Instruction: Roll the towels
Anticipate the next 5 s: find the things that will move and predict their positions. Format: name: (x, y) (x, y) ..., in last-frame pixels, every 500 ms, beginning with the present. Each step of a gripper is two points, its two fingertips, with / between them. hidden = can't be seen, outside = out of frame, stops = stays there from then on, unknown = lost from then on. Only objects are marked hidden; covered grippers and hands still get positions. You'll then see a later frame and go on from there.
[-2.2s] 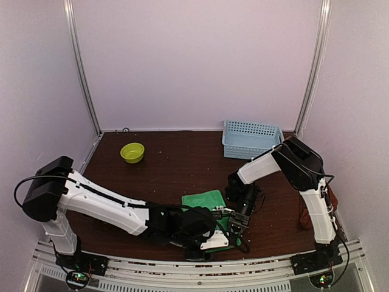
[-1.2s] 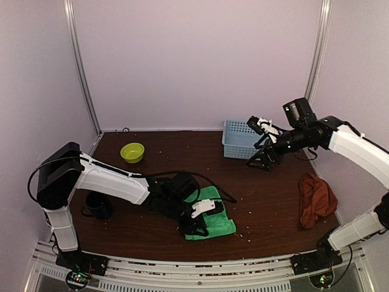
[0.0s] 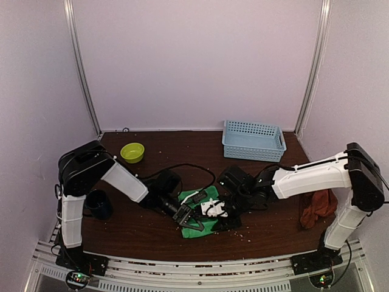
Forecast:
green towel: (204, 212) (201, 215) (201, 211) (202, 209) (205, 211) (209, 214) (211, 214) (210, 214) (208, 212) (200, 212) (197, 216)
robot's left gripper: (202, 229)/(202, 229) (190, 206)/(195, 209) (173, 182)/(181, 199) (193, 216)/(194, 232) (198, 222)/(198, 227) (207, 232)/(207, 236) (211, 228)/(211, 228) (210, 228)/(211, 228) (208, 226)/(209, 227) (177, 198)/(182, 201) (146, 153)/(154, 164)
robot's right gripper: (212, 231)/(210, 220) (208, 234)/(207, 232) (205, 222)/(205, 221) (206, 223)/(206, 223) (209, 222)/(210, 222) (235, 153)/(236, 149) (241, 214)/(240, 205) (224, 232)/(221, 218) (220, 227)/(217, 217) (207, 217)/(206, 213) (205, 224)/(205, 222)

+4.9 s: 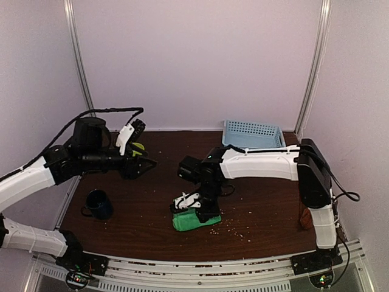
green towel: (196, 217) (201, 212) (202, 210) (205, 207) (217, 221) (220, 223) (221, 224) (218, 223) (212, 221) (210, 211) (224, 195)
robot's left gripper: (148, 155)/(156, 165) (191, 203)/(194, 223) (193, 212)/(193, 229) (198, 212)/(198, 216) (211, 224)/(211, 228) (219, 225)/(220, 226) (220, 226)/(221, 227) (218, 226)/(219, 227) (199, 215)/(203, 217) (175, 189)/(182, 192) (171, 185)/(178, 188)
robot's right gripper: (204, 222)/(203, 219) (206, 216)/(206, 214) (206, 215)/(206, 214) (206, 209)/(207, 207) (239, 146)/(239, 140) (247, 215)/(240, 204) (233, 233)/(228, 216) (228, 234)/(224, 217) (220, 230)/(217, 214) (212, 215)/(211, 208) (223, 203)/(225, 199)

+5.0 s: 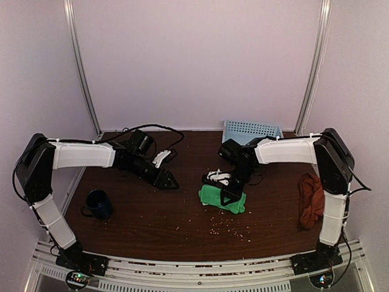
green towel: (222, 200) (241, 137) (262, 119) (271, 142) (272, 145) (273, 145) (274, 145) (274, 145) (272, 143) stops
robot's left gripper: (171, 185)/(178, 188) (172, 184)/(179, 187) (170, 188)/(177, 191) (170, 190)/(177, 193) (168, 192)/(175, 195) stops
robot's right gripper: (222, 205)/(224, 200) (239, 140)/(243, 138) (261, 120)/(267, 120) (268, 135)/(273, 134) (270, 142)/(275, 141) (271, 143)/(276, 143) (271, 143)/(276, 143) (268, 143)/(279, 141) (268, 139)/(281, 137) (268, 133)/(281, 132) (263, 139)/(277, 137)

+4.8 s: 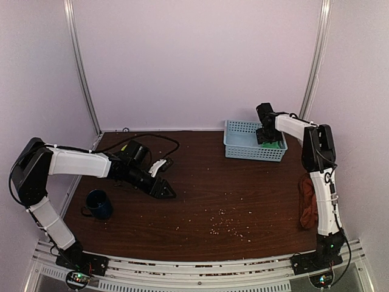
rust-red towel: (316, 200) (316, 200) (316, 200) (316, 200) (317, 201) (311, 201) (265, 182) (257, 187) (260, 191) stops
robot's left gripper: (169, 194)/(175, 196) (166, 188)/(174, 192) (165, 167)/(173, 173) (179, 182)/(187, 190) (179, 181)/(187, 188) (179, 180)/(187, 188) (177, 173)/(186, 180) (179, 172)/(188, 180) (197, 184)/(204, 192) (214, 180)/(222, 185) (217, 182)/(225, 187)
robot's right gripper: (263, 140)/(277, 138) (267, 119)/(287, 116) (294, 157)/(308, 149) (297, 194)/(305, 188) (298, 189)/(304, 186) (296, 188)/(296, 188) (266, 147)/(266, 147) (285, 178)/(287, 178) (297, 196)/(302, 191) (296, 213)/(299, 205) (289, 216)/(292, 210)

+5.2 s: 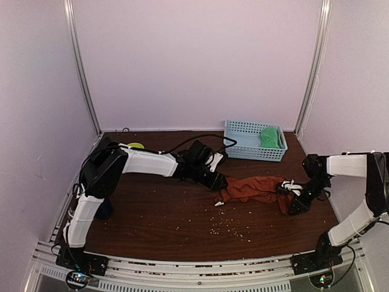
rust-red towel: (259, 191) (262, 190) (270, 182) (272, 181) (269, 172) (248, 152) (231, 194) (221, 229) (221, 229) (217, 197) (213, 163)
robot's left gripper: (219, 182)/(227, 186) (215, 181)/(222, 186) (215, 172)/(222, 176) (217, 183)/(224, 185) (213, 155)/(213, 155) (168, 112)/(168, 112) (169, 206)/(173, 218) (159, 192)/(168, 196) (172, 191)/(174, 192) (168, 168)/(168, 168) (124, 81)/(124, 81)
robot's right gripper: (288, 213)/(289, 211) (301, 170)/(301, 169) (317, 138)/(317, 138) (315, 144)/(315, 143) (319, 118)/(320, 118) (325, 104)/(325, 104) (309, 175)/(310, 174) (301, 181)/(301, 181) (299, 177)/(299, 177) (303, 151)/(303, 151) (314, 103)/(314, 103)

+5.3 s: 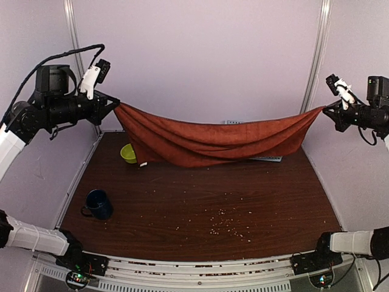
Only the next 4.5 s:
rust-red towel: (210, 141) (215, 193) (217, 215) (216, 200) (216, 200) (216, 200) (218, 201) (216, 209) (214, 213) (214, 213)
robot's left gripper: (118, 102)/(118, 102) (115, 123)/(115, 123) (151, 163)/(151, 163) (146, 156)/(152, 157) (146, 176)/(149, 176) (145, 209)/(146, 210) (142, 219)/(142, 219) (125, 244)/(126, 244) (128, 192)/(141, 193) (127, 176)/(136, 176)
robot's right gripper: (323, 110)/(323, 110) (319, 150)/(319, 149) (291, 173)/(291, 173) (288, 160)/(293, 159) (290, 177)/(294, 173) (288, 209)/(290, 204) (300, 220)/(301, 215) (307, 221)/(309, 215) (303, 184)/(306, 177) (285, 165)/(290, 162)

